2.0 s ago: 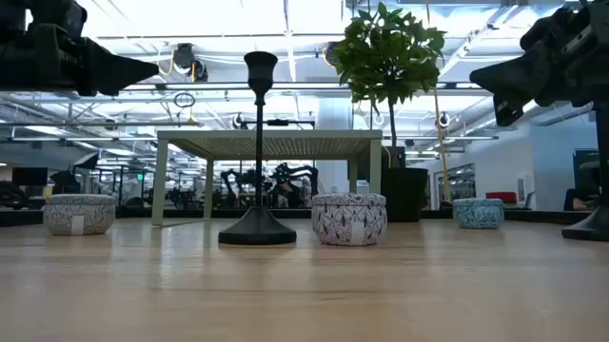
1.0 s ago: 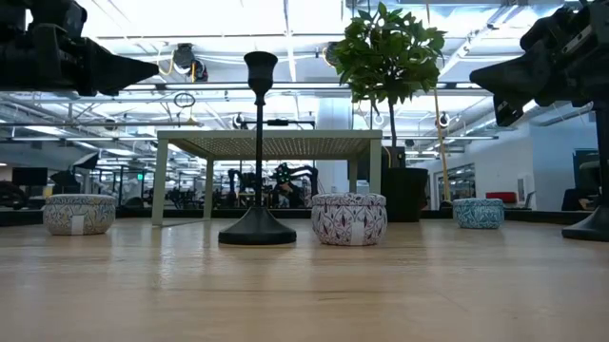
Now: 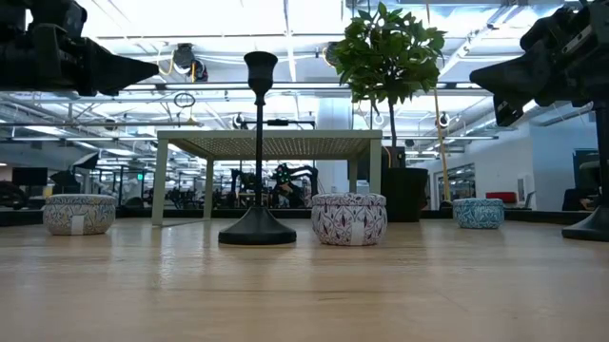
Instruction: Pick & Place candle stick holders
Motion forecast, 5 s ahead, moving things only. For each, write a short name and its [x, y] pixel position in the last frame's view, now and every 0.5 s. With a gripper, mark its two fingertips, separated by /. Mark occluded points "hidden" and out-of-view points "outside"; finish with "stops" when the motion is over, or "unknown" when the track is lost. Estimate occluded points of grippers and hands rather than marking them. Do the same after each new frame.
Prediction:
robot's left gripper: [158, 70]/[157, 69] [158, 70]/[157, 69] [158, 70]/[157, 69] [158, 70]/[157, 69] [158, 70]/[157, 69] [158, 70]/[157, 69] [158, 70]/[157, 69] [158, 70]/[157, 70] [156, 67]/[155, 66] [160, 80]/[154, 73] [165, 54]/[145, 38]
robot's right gripper: [474, 95]/[474, 95] [474, 95]/[474, 95] [474, 95]/[474, 95] [474, 95]/[474, 95] [474, 95]/[474, 95] [474, 95]/[474, 95] [474, 95]/[474, 95] [474, 93]/[474, 93] [473, 76]/[473, 76] [475, 67]/[468, 73] [471, 42]/[459, 56]

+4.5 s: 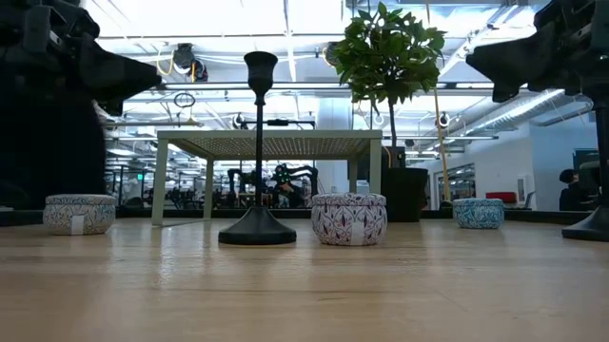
black candlestick holder: [599, 156] [599, 156] [599, 156] [599, 156] [599, 156] [599, 156] [599, 156] [529, 159] [458, 162] [400, 177] [369, 203]
robot's left gripper: [160, 80]/[154, 73] [165, 54]/[145, 38] [172, 67]/[150, 53] [172, 57]/[151, 46] [171, 33]/[152, 25] [178, 40]/[163, 32] [179, 42]/[164, 35] stops
robot's right gripper: [475, 67]/[468, 73] [471, 42]/[459, 56] [545, 27]/[503, 43] outside/[543, 42] outside/[541, 23] [601, 0]/[536, 29] [605, 67]/[541, 86] [580, 72]/[553, 80] [479, 14]/[470, 20] [459, 69]/[452, 73] [409, 74]/[396, 90]

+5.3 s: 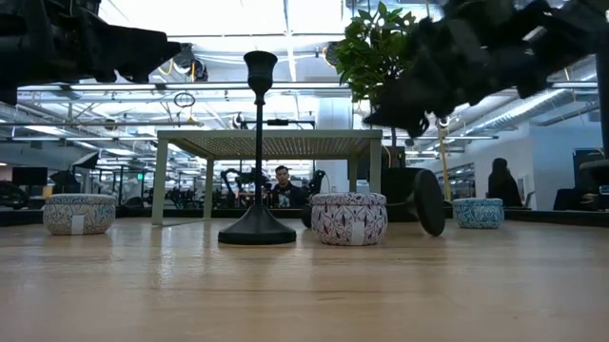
black candlestick holder: [373, 203] [376, 203] [386, 203] [417, 203] [434, 203] [434, 203] [438, 203] [447, 181] [441, 134] [374, 32] [334, 54]
robot's left gripper: [179, 45]/[165, 38] [180, 52]/[165, 44] [180, 52]/[165, 44] [180, 52]/[165, 44] [180, 50]/[165, 45] [180, 49]/[165, 44] [180, 50]/[165, 45] [180, 50]/[165, 45] [180, 51]/[165, 46] [179, 41]/[164, 34] [177, 31]/[163, 23]
robot's right gripper: [366, 109]/[362, 124] [381, 150]/[380, 160] [413, 179]/[412, 188] [456, 181]/[450, 195] [421, 164]/[423, 175] [427, 201]/[429, 205] [437, 208]/[438, 211] [444, 211]/[444, 212] [432, 129]/[431, 131] [354, 32]/[353, 33] [317, 65]/[318, 65]

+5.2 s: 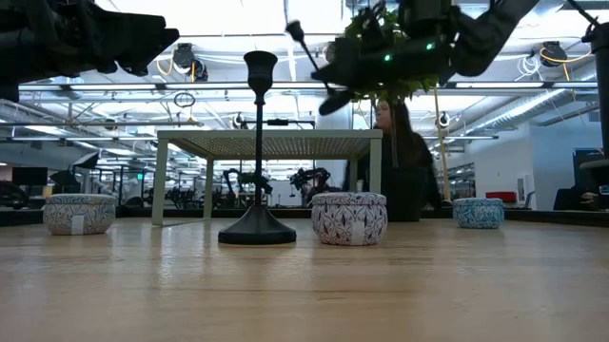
black candlestick holder: [258, 148] [258, 148] [258, 148] [258, 148] [258, 148] [258, 148] [258, 148] [258, 148] [258, 148] [258, 148] [280, 67]
black candlestick holder: [320, 67] [316, 96] [330, 98] [338, 100] stops
robot's left gripper: [177, 31]/[163, 23] [177, 32]/[163, 24] [177, 32]/[163, 24] [177, 32]/[163, 24] [177, 32]/[163, 23] [175, 37]/[157, 25] [173, 35]/[153, 20] [218, 51]/[202, 37] [235, 122]/[222, 110] [270, 120]/[258, 112] [271, 76]/[270, 74]
robot's right gripper: [318, 79]/[318, 80] [322, 110]/[323, 110] [325, 119]/[327, 119] [323, 126]/[329, 126] [323, 127]/[330, 127] [322, 123]/[334, 124] [337, 114]/[349, 114] [359, 104]/[367, 106] [357, 97]/[363, 100] [360, 102]/[366, 106] [373, 126]/[378, 128]

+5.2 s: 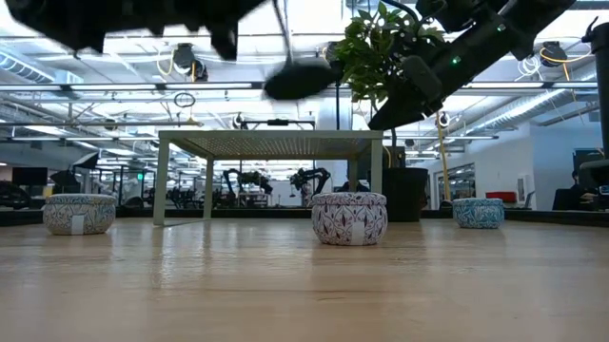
black candlestick holder: [291, 27] [284, 47] [281, 91] [283, 100] stops
robot's left gripper: outside [285, 22]/[286, 21] [287, 89]/[287, 89] [286, 94]/[288, 94] [278, 97]/[285, 95] [231, 57]/[231, 51] [133, 68]/[96, 54] [41, 66]/outside outside outside outside
robot's right gripper: [372, 125]/[377, 127] [367, 119]/[373, 122] [367, 119]/[373, 122] [367, 119]/[373, 122] [367, 119]/[373, 122] [367, 119]/[373, 122] [368, 119]/[373, 121] [367, 119]/[373, 121] [367, 119]/[372, 120] [363, 113]/[368, 114] [363, 113]/[368, 114]

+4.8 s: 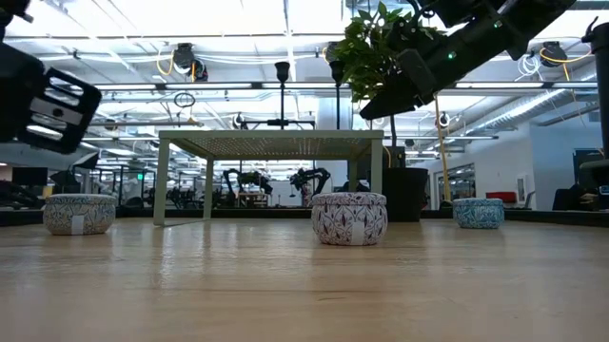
black candlestick holder: hidden hidden hidden hidden hidden hidden hidden [14, 143] [226, 33] [227, 46] [227, 91]
robot's left gripper: outside outside outside outside outside outside outside outside [223, 9]/[223, 7] [230, 45]/[231, 44] [233, 99]/[234, 99]

